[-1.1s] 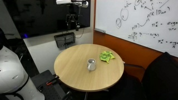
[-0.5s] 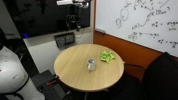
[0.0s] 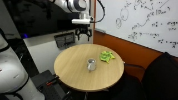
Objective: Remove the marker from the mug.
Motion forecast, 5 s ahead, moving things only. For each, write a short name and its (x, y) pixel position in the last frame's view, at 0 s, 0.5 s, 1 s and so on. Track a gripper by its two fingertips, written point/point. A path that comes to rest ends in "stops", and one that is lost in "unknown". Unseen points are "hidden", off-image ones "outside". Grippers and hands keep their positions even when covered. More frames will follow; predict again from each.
white marker: (92, 64) (92, 64) (92, 64) (92, 64) (92, 64) (92, 64) (92, 64) (92, 63) (93, 63) (92, 60) (91, 51)
gripper: (88, 41)/(79, 40) (91, 49)/(83, 49) (92, 49)/(83, 49) (92, 54)/(85, 55) (90, 58)/(87, 58) (91, 60)/(88, 60) (93, 61)/(89, 61) (95, 62)/(90, 62) (94, 63)/(93, 63) (94, 59)/(92, 60) (92, 50)/(91, 51)

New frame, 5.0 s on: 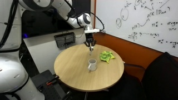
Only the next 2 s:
white marker: (91, 51) (87, 52) (81, 53) (78, 56) (80, 59)
gripper: (92, 50)/(91, 51) (88, 52)/(87, 53) (83, 53)/(81, 54) (79, 55)/(78, 55) (82, 53)/(77, 54)

